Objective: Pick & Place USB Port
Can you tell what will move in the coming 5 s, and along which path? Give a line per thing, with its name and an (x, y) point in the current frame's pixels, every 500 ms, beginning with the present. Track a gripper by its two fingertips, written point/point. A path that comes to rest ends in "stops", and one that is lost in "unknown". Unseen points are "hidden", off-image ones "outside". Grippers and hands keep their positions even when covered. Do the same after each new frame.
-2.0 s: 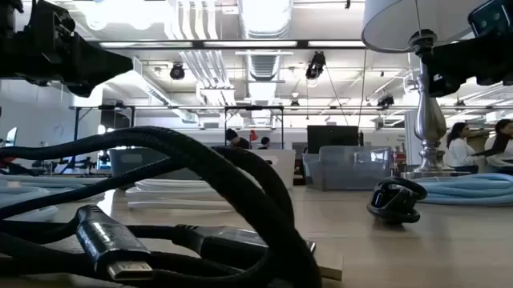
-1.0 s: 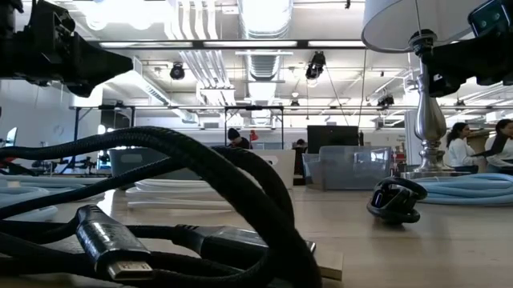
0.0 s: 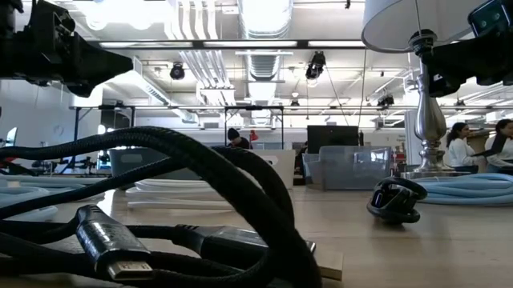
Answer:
robot's left gripper: (132, 75)/(131, 73) (132, 75)/(131, 73) (132, 75)/(131, 73) (132, 75)/(131, 73) (132, 75)/(131, 73) (132, 75)/(131, 73) (132, 76)/(131, 73) (131, 75)/(130, 72) (130, 90)/(127, 89) (132, 73)/(130, 70) (131, 41)/(128, 36)
robot's right gripper: (431, 54)/(423, 59) (431, 54)/(423, 59) (431, 54)/(423, 59) (430, 54)/(423, 59) (431, 54)/(422, 59) (430, 55)/(423, 59) (431, 54)/(422, 59) (430, 52)/(423, 56) (421, 42)/(416, 45) (416, 44)/(408, 51) (403, 28)/(394, 42)

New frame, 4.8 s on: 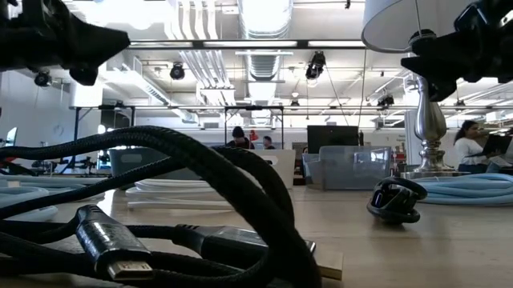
gray-blue coiled cable: (46, 189) (46, 189) (46, 189) (46, 189) (46, 187) (70, 184) (109, 173) (144, 134) (178, 88) (164, 128) hidden
white coiled cable: (196, 194) (196, 194) (196, 194) (196, 194) (196, 194) (196, 194) (217, 194) (225, 194) stops
robot's left gripper: (132, 50)/(130, 45) (132, 37)/(129, 32) (136, 60)/(131, 54) (98, 144)/(96, 146) (75, 176)/(72, 182) (89, 188)/(88, 189) (140, 153)/(140, 153) (170, 75)/(170, 76) (171, 55)/(172, 55) (157, 110)/(157, 110) (143, 122)/(146, 126)
robot's right gripper: (409, 50)/(400, 63) (389, 21)/(381, 36) (341, 34)/(338, 47) (311, 75)/(313, 84) (305, 85)/(308, 93) (304, 92)/(307, 99) (298, 101)/(301, 107) (295, 96)/(298, 102) stops

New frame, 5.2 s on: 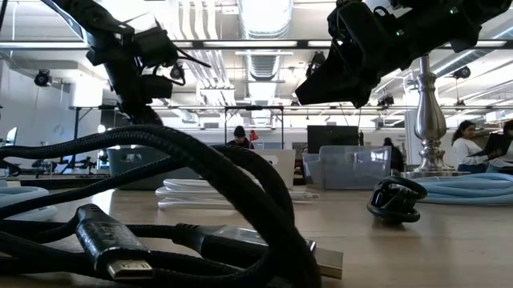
light blue coiled cable: (18, 205) (18, 205) (18, 205) (18, 205) (18, 209) (16, 209) (13, 208) (26, 195) (99, 130) (172, 66) (152, 139)
black braided HDMI cable: (152, 216) (152, 216) (152, 216) (152, 216) (152, 216) (161, 216) (172, 216) (184, 217) (204, 220) (224, 224) (224, 224)
robot's left gripper: (141, 120)/(145, 126) (158, 109)/(163, 115) (176, 96)/(174, 93) (87, 128)/(69, 119) (48, 197)/(25, 190) (40, 169)/(9, 153) (14, 237)/outside (70, 201)/(67, 201) (129, 91)/(128, 91) (151, 49)/(153, 50) (135, 111)/(137, 112)
robot's right gripper: (295, 96)/(298, 102) (295, 96)/(298, 102) (291, 87)/(295, 96) stops

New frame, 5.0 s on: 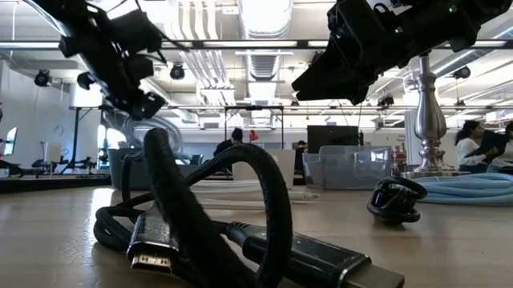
light blue coiled cable: (152, 139) (154, 154) (149, 142) (145, 149) (141, 154) stops
light blue coiled cable: (467, 190) (467, 190) (467, 190) (467, 190) (467, 190) (467, 190) (455, 189) (428, 187) (400, 184) (351, 164) (287, 109)
robot's left gripper: (135, 111)/(137, 112) (135, 125)/(137, 127) (134, 111)/(136, 112) (134, 121)/(137, 124) (139, 125)/(145, 131) (152, 121)/(158, 125) (177, 120)/(184, 119) (179, 119)/(186, 118) (175, 126)/(182, 125) (204, 112)/(206, 102) (202, 107)/(204, 94)
robot's right gripper: (292, 89)/(296, 98) (292, 90)/(296, 98) (292, 90)/(296, 98) (292, 90)/(296, 98) (292, 89)/(297, 99) (334, 136)/(342, 143) (392, 161)/(411, 166) (392, 198)/(416, 201) (376, 191)/(389, 192) (319, 158)/(320, 158) (266, 86)/(267, 88)

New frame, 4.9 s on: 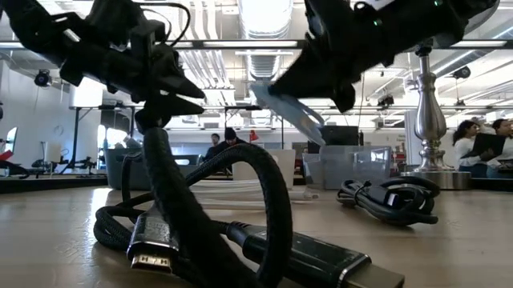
light blue coiled cable: (289, 110) (283, 103) (284, 106) (283, 108) (259, 107) (203, 97) (182, 117) (161, 137) (152, 146) (152, 149) (152, 151)
robot's left gripper: (201, 111)/(203, 98) (211, 89)/(213, 75) (254, 93)/(256, 78) (262, 88)/(263, 82) (244, 98)/(245, 94) (181, 83)/(182, 81) (163, 106)/(164, 104) (148, 132)/(149, 130) (142, 139)/(147, 134) (135, 143)/(142, 136) (128, 134)/(136, 126)
robot's right gripper: (269, 92)/(270, 94) (265, 83)/(266, 85) (265, 83)/(266, 85) (266, 89)/(267, 93) (266, 92)/(272, 101) (268, 96)/(275, 106) stops

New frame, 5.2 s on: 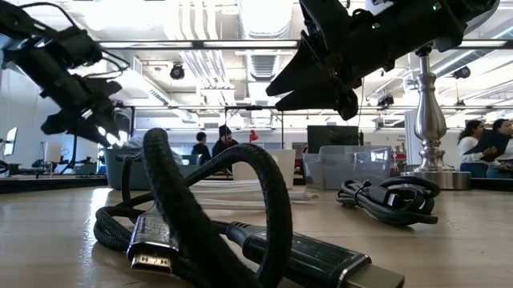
white coiled cable: (228, 194) (228, 194) (228, 194) (227, 193) (226, 190) (227, 194) (227, 193) (234, 157) (238, 156) (242, 156) (245, 155)
robot's left gripper: (105, 137)/(116, 132) (130, 104)/(137, 96) (160, 78)/(160, 65) (173, 66)/(170, 51) (181, 79)/(179, 66) (183, 86)/(182, 73) (183, 87)/(182, 74) (182, 89)/(182, 76) (182, 91)/(181, 78) stops
robot's right gripper: (266, 94)/(275, 107) (260, 77)/(269, 94) (210, 82)/(220, 95) (256, 174)/(257, 176) (250, 204)/(248, 200) (207, 193)/(207, 191) (212, 212)/(212, 209) (221, 153)/(221, 153) (214, 66)/(215, 67) (230, 121)/(231, 122) (216, 134)/(217, 135)

